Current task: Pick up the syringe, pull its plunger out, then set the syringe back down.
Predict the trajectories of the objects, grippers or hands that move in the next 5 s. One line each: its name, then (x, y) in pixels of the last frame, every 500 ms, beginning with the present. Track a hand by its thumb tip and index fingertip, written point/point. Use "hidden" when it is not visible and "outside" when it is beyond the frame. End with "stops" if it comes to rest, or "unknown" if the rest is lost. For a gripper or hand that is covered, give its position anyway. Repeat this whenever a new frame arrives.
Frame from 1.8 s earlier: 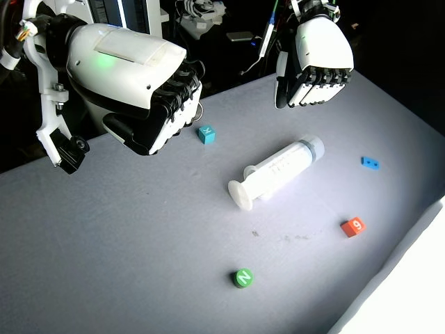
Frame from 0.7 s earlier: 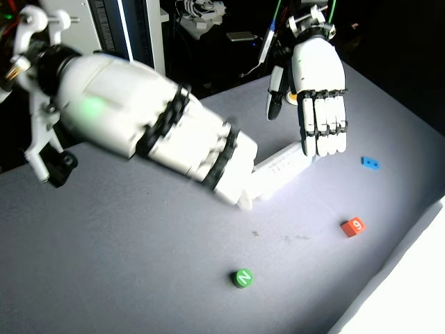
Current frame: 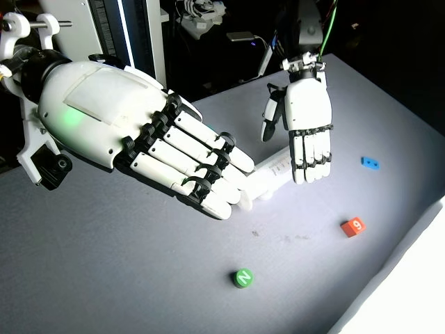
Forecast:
large white plastic syringe: (277, 172) (277, 172) (275, 169) (274, 168) (274, 167) (274, 166) (270, 155) (275, 143) (279, 136) (281, 136) (276, 135)
left robot hand: (200, 120)/(252, 168) (200, 123)/(250, 172) (202, 118)/(255, 170) (204, 115)/(256, 165) (207, 111)/(257, 159) (212, 111)/(264, 139) (224, 116)/(277, 135) (232, 125)/(279, 142) (234, 132)/(280, 168) (238, 140)/(296, 165) (233, 138)/(279, 164)
right robot hand: (264, 140)/(299, 183) (258, 151)/(292, 193) (264, 156)/(291, 199) (264, 155)/(286, 196) (261, 152)/(280, 182) (261, 152)/(279, 181) (259, 138)/(272, 171) (263, 130)/(283, 166) (266, 123)/(289, 161) (269, 120)/(292, 155) (265, 119)/(287, 156)

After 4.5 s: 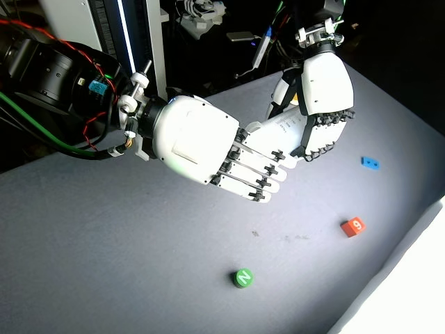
large white plastic syringe: (281, 136) (276, 135) (272, 134) (267, 133) (256, 135) (245, 138) (240, 138) (241, 138) (249, 144) (259, 153) (267, 159)
left robot hand: (238, 140)/(296, 165) (233, 138)/(279, 164) (228, 136)/(263, 162) (223, 134)/(246, 161) (206, 137)/(227, 166) (190, 141)/(208, 172) (183, 140)/(199, 176) (184, 140)/(200, 178) (193, 138)/(224, 192) (199, 136)/(246, 207) (199, 137)/(244, 208)
right robot hand: (269, 120)/(292, 155) (265, 119)/(287, 156) (262, 118)/(282, 157) (258, 116)/(277, 157) (258, 116)/(277, 158) (257, 116)/(277, 158) (260, 115)/(280, 157) (262, 115)/(283, 157) (267, 116)/(289, 156) (274, 120)/(298, 155) (281, 125)/(305, 156)

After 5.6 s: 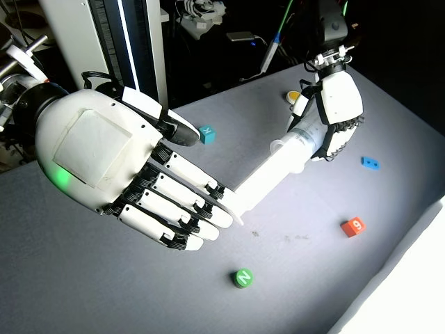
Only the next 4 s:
large white plastic syringe: (277, 166) (272, 164) (267, 163) (263, 162) (269, 171) (275, 178) stops
left robot hand: (198, 138)/(243, 209) (199, 139)/(242, 208) (199, 139)/(241, 207) (200, 139)/(240, 207) (201, 139)/(243, 205) (198, 141)/(244, 203) (200, 138)/(236, 198) (204, 129)/(224, 193) (207, 124)/(216, 189)
right robot hand: (289, 131)/(313, 158) (282, 132)/(305, 157) (275, 132)/(298, 157) (270, 134)/(292, 157) (271, 140)/(301, 165) (269, 143)/(312, 172) (264, 134)/(312, 162) (261, 118)/(310, 143) (259, 109)/(308, 131)

